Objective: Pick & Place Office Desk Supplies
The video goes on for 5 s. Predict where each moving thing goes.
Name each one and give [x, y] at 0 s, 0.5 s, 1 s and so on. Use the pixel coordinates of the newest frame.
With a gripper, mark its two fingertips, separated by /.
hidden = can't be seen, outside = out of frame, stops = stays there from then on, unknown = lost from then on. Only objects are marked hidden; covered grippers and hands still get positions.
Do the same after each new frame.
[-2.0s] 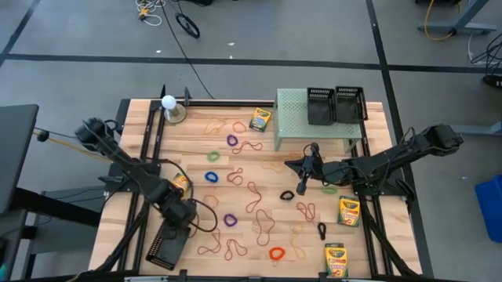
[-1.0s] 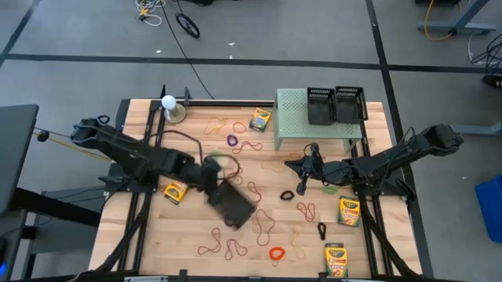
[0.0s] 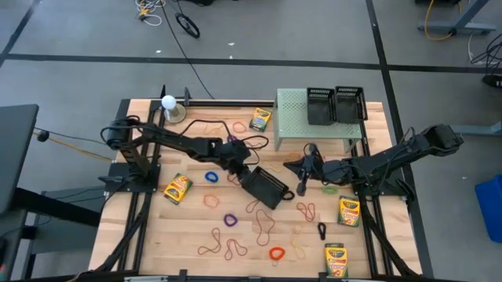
robot's left gripper: [249, 173]/[251, 175] [246, 174]/[247, 178] [232, 168]/[233, 170] [230, 169]/[231, 171] [230, 169]/[231, 171] [230, 169]/[231, 171] [230, 169]/[231, 171] [230, 169]/[231, 171] [230, 169]/[231, 171] [231, 165]/[231, 167] [234, 170]/[234, 172]
robot's right gripper: [283, 165]/[284, 164] [283, 178]/[283, 177] [275, 185]/[275, 184] [280, 203]/[278, 197] [280, 203]/[278, 199] [277, 200]/[277, 200] [269, 190]/[268, 190] [267, 168]/[267, 167] [274, 191]/[275, 186] [278, 197]/[280, 193] [281, 192]/[283, 186]

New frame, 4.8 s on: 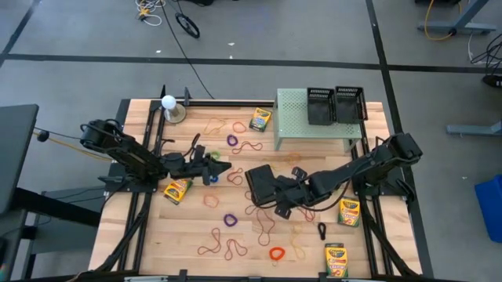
robot's left gripper: [232, 164]/[232, 165] [237, 184]/[236, 184] [249, 195]/[249, 195] [250, 197]/[250, 198] [251, 188]/[251, 191] [246, 187]/[247, 196] [246, 185]/[247, 196] [248, 181]/[250, 190] [245, 180]/[247, 192] [246, 170]/[246, 181] [243, 173]/[243, 183]
robot's right gripper: [278, 194]/[280, 188] [285, 190]/[286, 189] [278, 190]/[278, 190] [271, 191]/[271, 190] [269, 192]/[269, 192] [263, 184]/[263, 184] [262, 184]/[263, 183] [257, 188]/[257, 188] [268, 186]/[268, 185] [285, 192]/[289, 183] [287, 189]/[287, 188]

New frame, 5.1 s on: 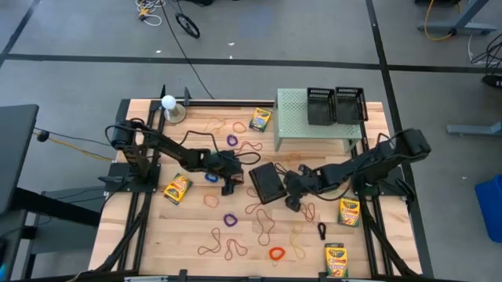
black plastic basket: [267, 183] [267, 182] [266, 181] [269, 180] [267, 176] [250, 172] [213, 172] [213, 172] [213, 172] [213, 172] [233, 170]
blue hair tie: [211, 177] [211, 177] [211, 177] [211, 177] [211, 177] [208, 175] [201, 171] [201, 171] [200, 171] hidden hidden
robot's left gripper: [243, 174]/[243, 184] [251, 183]/[250, 189] [257, 181]/[257, 186] [262, 179]/[262, 184] [264, 176]/[263, 181] [262, 177]/[261, 181] [259, 178]/[258, 183] [221, 167]/[223, 172] [209, 162]/[216, 170] [212, 170]/[213, 172] [221, 173]/[221, 173]
robot's right gripper: [285, 190]/[285, 189] [275, 189]/[275, 189] [274, 190]/[274, 189] [274, 189]/[274, 188] [270, 189]/[273, 181] [254, 183]/[258, 173] [249, 179]/[253, 169] [252, 191]/[255, 183] [252, 193]/[254, 186] [252, 194]/[254, 187] [260, 195]/[261, 188]

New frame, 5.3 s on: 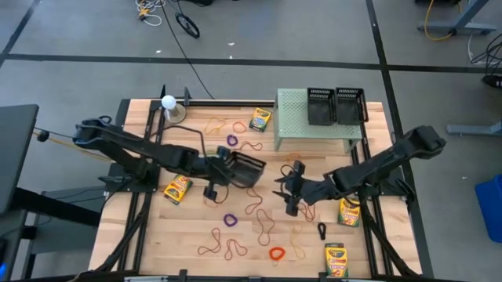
black plastic basket: [245, 169] [253, 171] [254, 171] [257, 164] [256, 163] [261, 138] [280, 109] [287, 106] [289, 107] stops
robot's left gripper: [235, 175]/[234, 176] [243, 178]/[243, 178] [245, 177]/[245, 178] [242, 165]/[241, 169] [229, 160]/[228, 167] [223, 149]/[225, 155] stops
robot's right gripper: [273, 191]/[275, 180] [274, 190]/[273, 178] [269, 183]/[267, 175] [267, 180]/[266, 179] [265, 180]/[265, 180] [263, 162]/[263, 161] [282, 127]/[282, 126] [290, 121]/[290, 120] [292, 122]/[292, 121] [294, 122]/[295, 117] [295, 123]/[295, 115]

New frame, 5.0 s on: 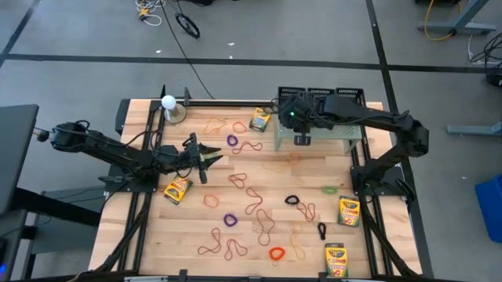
black hair tie: [292, 200] [292, 200] [292, 200] hidden [291, 200] [291, 199] [288, 196] [286, 178] [291, 158] hidden hidden
robot's right gripper: [295, 123]/[295, 115] [282, 163]/[282, 162] [291, 196]/[292, 195] [292, 202]/[293, 194] [288, 199]/[288, 195] [291, 196]/[291, 193] [292, 194]/[292, 192] [284, 181]/[284, 180] [291, 134]/[292, 133] [298, 90]/[299, 89] [291, 98]/[292, 97]

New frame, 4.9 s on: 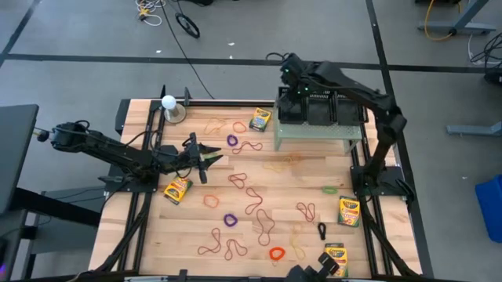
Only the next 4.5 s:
robot's left gripper: [221, 149]/[223, 156] [221, 149]/[223, 156] [221, 149]/[223, 156] [221, 149]/[223, 155] [221, 148]/[223, 155] [226, 155]/[227, 161] [233, 177]/[233, 179] [236, 174]/[235, 185] [231, 177]/[230, 182] [229, 176]/[229, 176]
robot's right gripper: [291, 97]/[292, 96] [295, 94]/[300, 88] [289, 129]/[289, 128] [279, 172]/[279, 172] stops

